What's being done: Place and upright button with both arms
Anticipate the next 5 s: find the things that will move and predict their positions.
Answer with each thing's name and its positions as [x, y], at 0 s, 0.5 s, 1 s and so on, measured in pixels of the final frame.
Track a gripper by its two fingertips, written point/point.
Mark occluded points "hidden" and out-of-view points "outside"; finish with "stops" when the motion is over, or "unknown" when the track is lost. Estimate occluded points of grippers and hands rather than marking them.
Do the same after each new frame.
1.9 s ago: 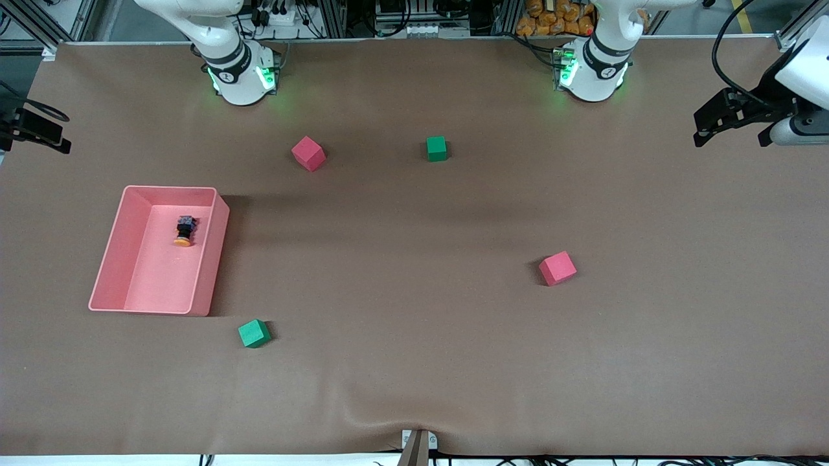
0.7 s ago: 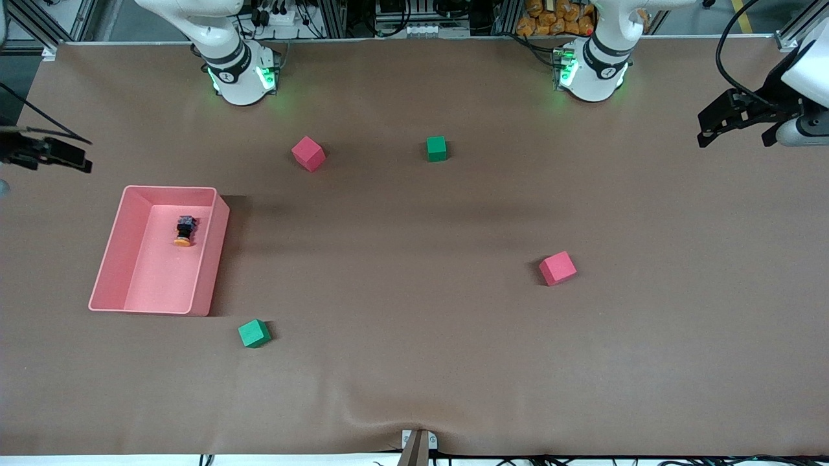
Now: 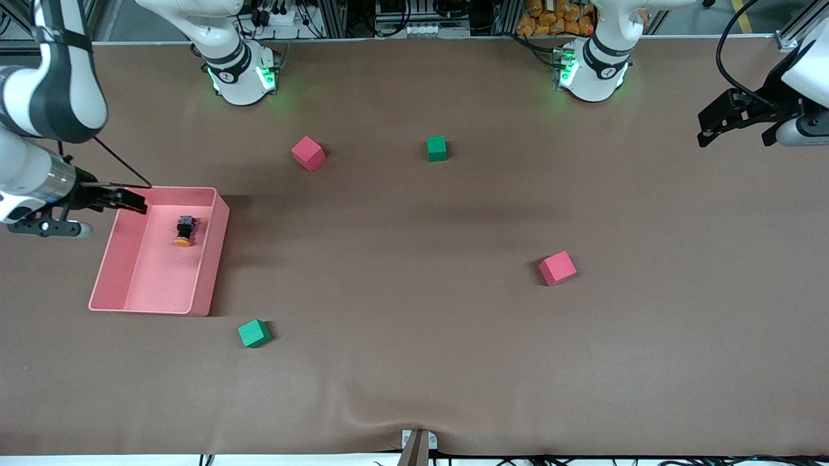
robot's right gripper: [102, 207]/[142, 209] [125, 218]/[162, 220] [135, 232]/[170, 235] [152, 241]/[184, 244] [166, 239]/[197, 242] [164, 238]/[195, 241] [157, 226]/[189, 228] [161, 221]/[192, 224] [162, 222]/[192, 224] [164, 222]/[178, 223] [165, 222]/[179, 222]

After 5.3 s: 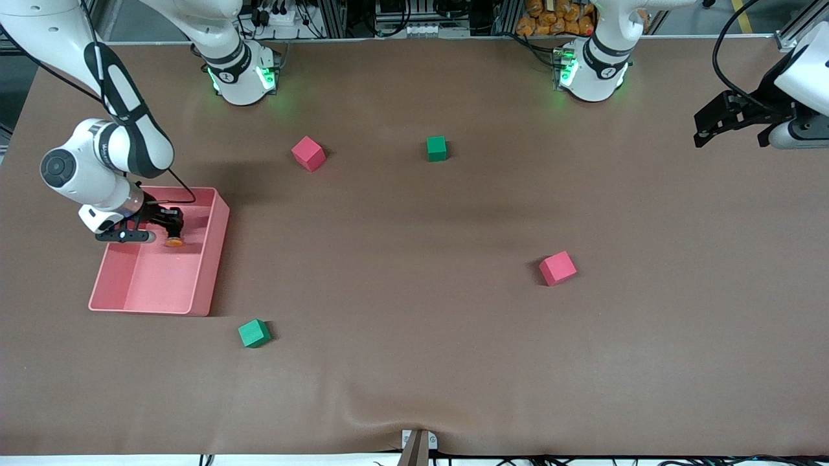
black push button with orange cap: [175, 228] [172, 228] [179, 230] [222, 235] [288, 241] [338, 245] [381, 249] [425, 253] stops
robot's left gripper: [698, 143]/[758, 142] [699, 143]/[758, 142] [699, 143]/[759, 142] [699, 143]/[759, 142] [699, 143]/[758, 142] [699, 143]/[758, 142] [699, 143]/[758, 142] [697, 143]/[757, 142] [696, 143]/[755, 142] [678, 151]/[736, 151] [648, 183]/[701, 185]
robot's right gripper: [165, 224]/[179, 224] [159, 227]/[174, 226] [163, 227]/[180, 223] [208, 231]/[225, 228] [278, 233]/[295, 231] [342, 243]/[359, 243] [392, 248]/[408, 248] [418, 246]/[433, 246] [412, 247]/[441, 247] [390, 244]/[425, 246] [338, 232]/[378, 240]

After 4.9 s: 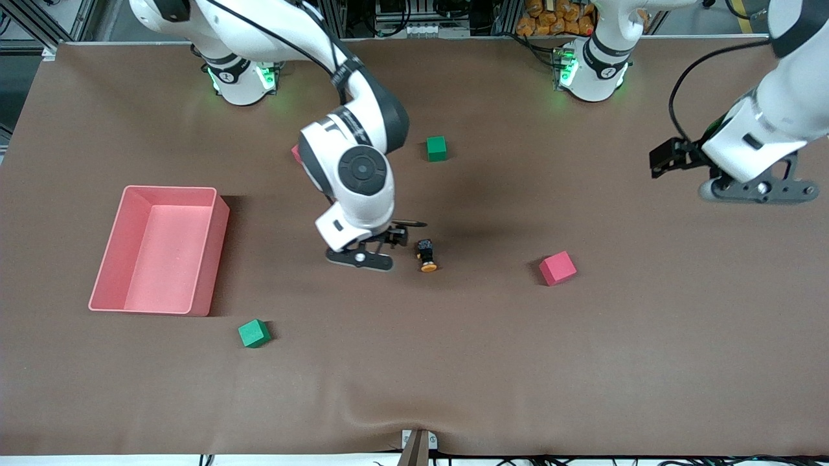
robot's left gripper: [656, 173]/[710, 175] [607, 207]/[655, 213] [556, 242]/[599, 251] [493, 262]/[532, 267] [453, 257]/[490, 258] [418, 254]/[452, 252] [416, 257]/[441, 254] [412, 255]/[438, 251] [413, 254]/[437, 251] [414, 249]/[429, 247] [412, 256]/[427, 254]
robot's right gripper: [353, 237]/[392, 244] [280, 213]/[321, 228] [231, 211]/[270, 230] [198, 209]/[239, 224] [190, 212]/[231, 224] [173, 214]/[214, 222] [115, 206]/[156, 211] [58, 184]/[101, 186] [4, 166]/[55, 165] outside/[47, 170] [12, 178]/[67, 176]

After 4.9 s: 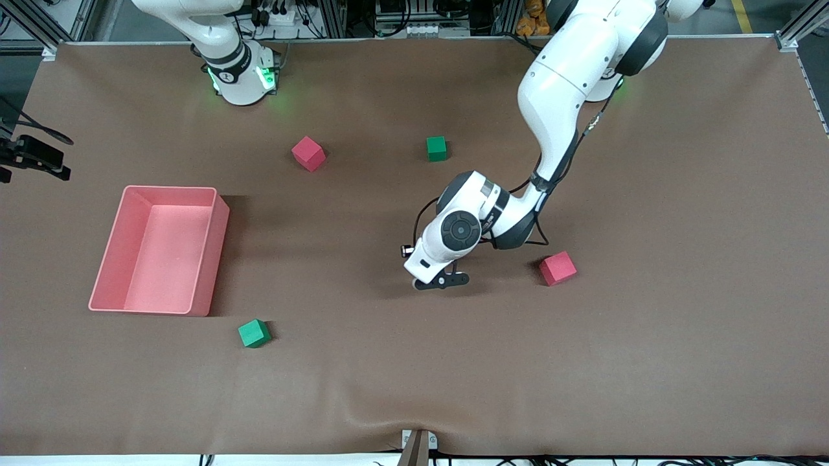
black push button with orange cap: hidden hidden [409, 236] [420, 220] [430, 216] stops
robot's left gripper: [414, 254]/[429, 253] [407, 255]/[422, 253] [392, 238]/[406, 231] [408, 221]/[421, 211] [427, 226]/[438, 216] [435, 232]/[446, 222] [434, 228]/[445, 219] [433, 225]/[444, 216] [422, 226]/[446, 206] [413, 206]/[438, 185] [407, 192]/[435, 169]
robot's right gripper: [11, 178]/[66, 175] [10, 178]/[65, 175] [11, 178]/[65, 175] [13, 178]/[67, 175] [51, 175]/[102, 174] [50, 169]/[102, 168] [51, 161]/[102, 160] [51, 155]/[105, 153] [33, 153]/[85, 151] [30, 161]/[82, 159] [29, 162]/[82, 160]

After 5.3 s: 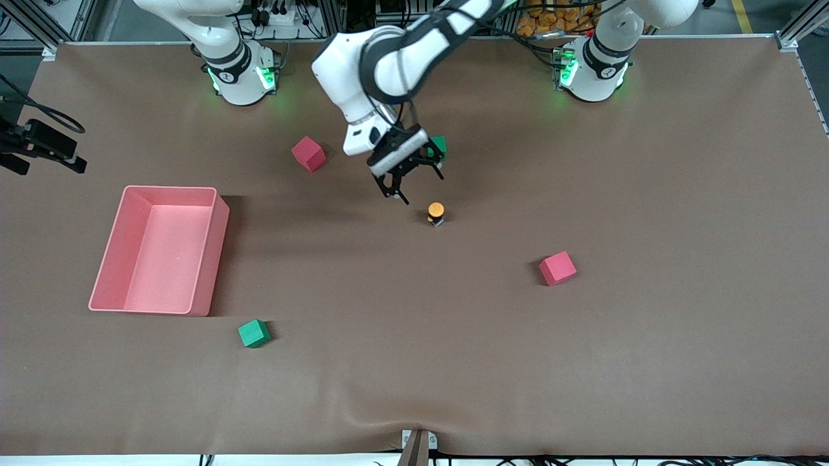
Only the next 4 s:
robot's left gripper: [408, 202]/[440, 179] [450, 241]/[488, 219] [494, 261]/[537, 244] [547, 259]/[594, 246] [614, 218]/[664, 210] [675, 165]/[731, 161] [702, 155]/[757, 154] [723, 160]/[779, 161] [719, 159]/[776, 161]
robot's right gripper: [29, 170]/[82, 168] [36, 162]/[87, 161] [14, 158]/[65, 159] [13, 158]/[65, 159] [13, 158]/[64, 159] [11, 157]/[62, 159] [7, 157]/[58, 159] [5, 156]/[56, 159] outside/[48, 158]

